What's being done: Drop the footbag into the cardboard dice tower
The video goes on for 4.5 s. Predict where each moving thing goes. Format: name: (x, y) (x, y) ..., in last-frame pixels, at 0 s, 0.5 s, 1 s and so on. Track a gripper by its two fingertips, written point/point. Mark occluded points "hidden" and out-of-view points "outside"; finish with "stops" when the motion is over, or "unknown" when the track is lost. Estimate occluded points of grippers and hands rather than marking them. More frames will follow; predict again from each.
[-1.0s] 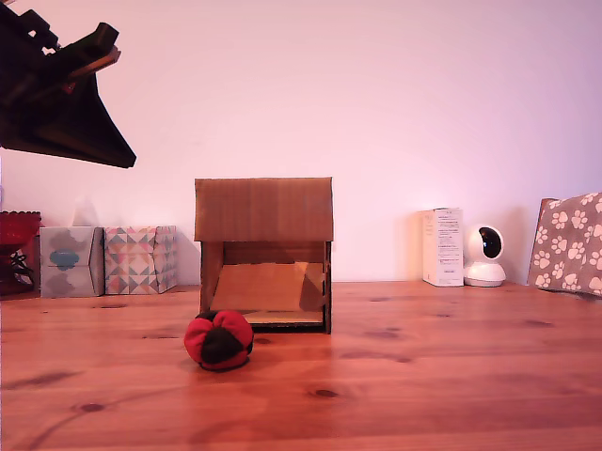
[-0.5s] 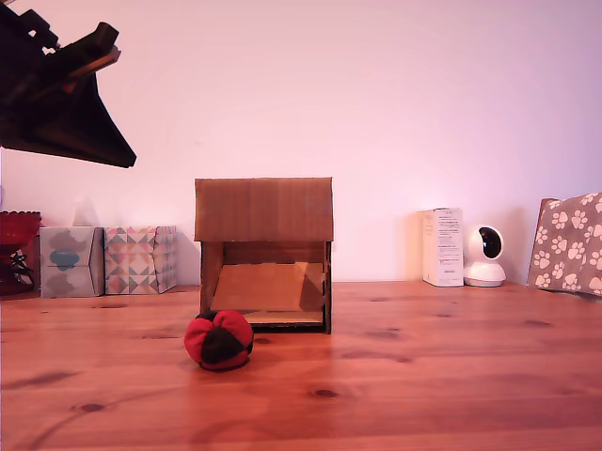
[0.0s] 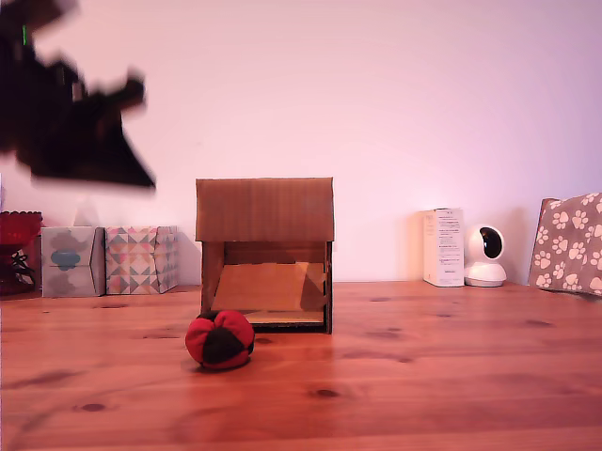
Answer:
red and black footbag: (219, 340) (219, 340) (219, 340) (218, 341) (217, 341) (195, 278) (199, 157) (214, 89) (268, 119) (265, 161)
gripper: (155, 182)/(156, 182) (180, 261)/(181, 261) (179, 273)/(220, 262) (192, 327)/(245, 327) (220, 332)/(251, 333) (208, 315)/(221, 314) (205, 155)/(217, 150) (213, 72)/(226, 67) (271, 107)/(284, 103) (273, 152)/(285, 150)

